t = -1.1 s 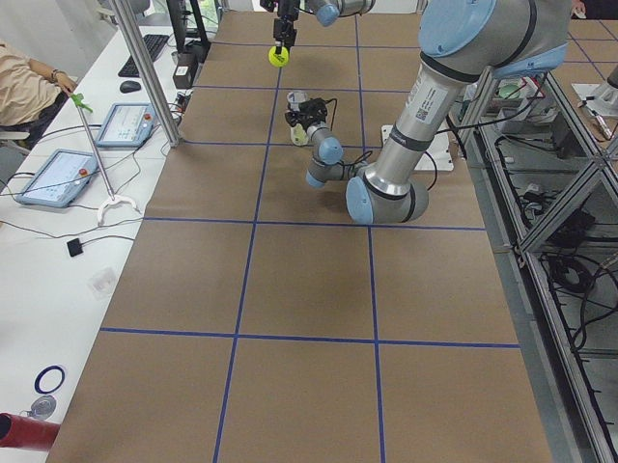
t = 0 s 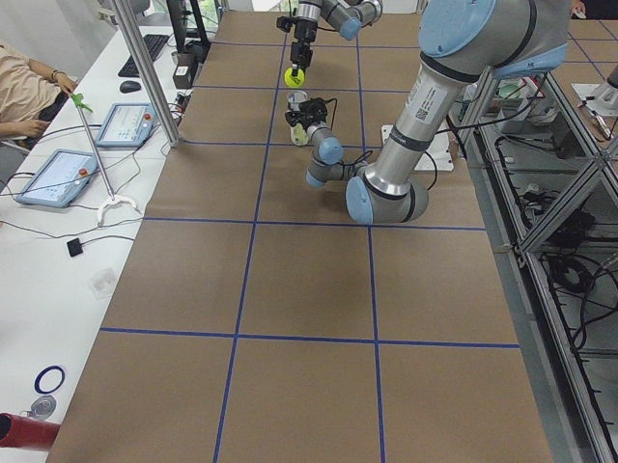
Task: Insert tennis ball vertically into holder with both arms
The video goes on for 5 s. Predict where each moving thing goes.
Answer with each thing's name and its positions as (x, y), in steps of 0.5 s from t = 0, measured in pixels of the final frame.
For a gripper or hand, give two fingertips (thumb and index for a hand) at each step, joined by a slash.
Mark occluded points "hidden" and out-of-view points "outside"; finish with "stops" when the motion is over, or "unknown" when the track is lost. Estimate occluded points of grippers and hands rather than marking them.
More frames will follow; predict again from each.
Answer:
yellow tennis ball: (295, 77) (298, 102) (299, 118) stops
robot's left gripper: (290, 107)/(310, 100) (290, 107)/(311, 100) (290, 107)/(311, 100) (290, 102)/(311, 96) (291, 89)/(313, 82) (279, 96)/(301, 89) (246, 135)/(267, 125) (213, 191)/(235, 177) (176, 248)/(201, 226) (165, 271)/(191, 248) (165, 296)/(192, 273)
robot's right gripper: (294, 78)/(300, 79) (295, 73)/(304, 76) (295, 72)/(303, 75) (289, 68)/(297, 70) (285, 69)/(291, 66) (276, 60)/(280, 53) (269, 43)/(270, 33) (266, 25)/(265, 14) (273, 14)/(272, 5) stops

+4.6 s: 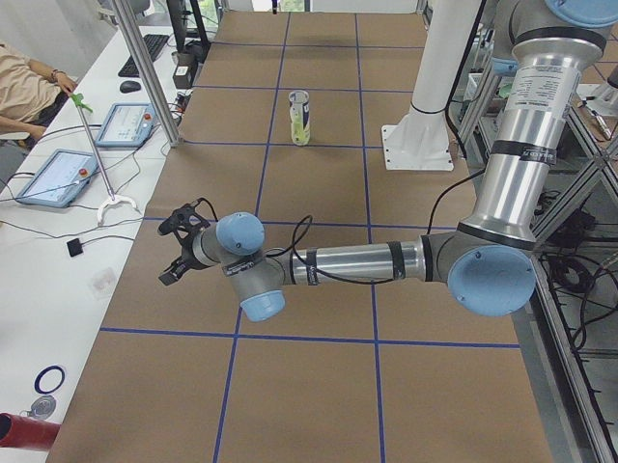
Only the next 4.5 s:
human hand on the left: (46, 128)/(42, 137) (46, 128)/(42, 137) (46, 128)/(41, 137) (46, 128)/(41, 137) (45, 128)/(41, 137) (46, 127)/(42, 136) (45, 108)/(48, 114) (39, 112)/(42, 119) (33, 124)/(33, 133) (30, 123)/(31, 132)
robot's left gripper: (165, 275)/(191, 251) (166, 302)/(193, 279) (192, 335)/(219, 308) (240, 343)/(251, 308) (258, 355)/(268, 320) (259, 349)/(267, 313) (250, 339)/(260, 304) (243, 324)/(255, 290) (240, 314)/(254, 281) (240, 315)/(254, 282)

